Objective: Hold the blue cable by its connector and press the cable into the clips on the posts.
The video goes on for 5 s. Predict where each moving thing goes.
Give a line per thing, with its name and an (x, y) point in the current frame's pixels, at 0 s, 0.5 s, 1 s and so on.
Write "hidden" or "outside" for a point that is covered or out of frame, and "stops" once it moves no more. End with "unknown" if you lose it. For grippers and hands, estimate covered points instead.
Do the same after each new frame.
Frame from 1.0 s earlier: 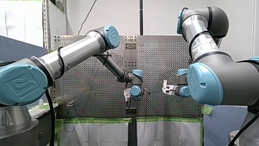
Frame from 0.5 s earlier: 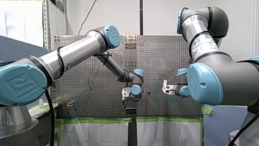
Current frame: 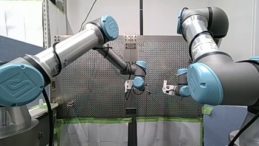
robot's left gripper: (143, 87) (145, 88) (146, 92) (147, 92) (147, 92) (147, 92) (147, 92) (147, 92) (145, 84) (142, 76) (139, 69)

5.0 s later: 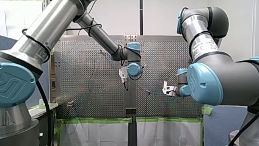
blue cable: (115, 85) (115, 85) (116, 84) (116, 83) (117, 81) stops
robot's left gripper: (139, 69) (136, 64) (132, 57) (130, 67) (127, 84) (125, 89) stops
robot's right gripper: (170, 93) (171, 93) (172, 92) (174, 85) (177, 74) (177, 72) stops

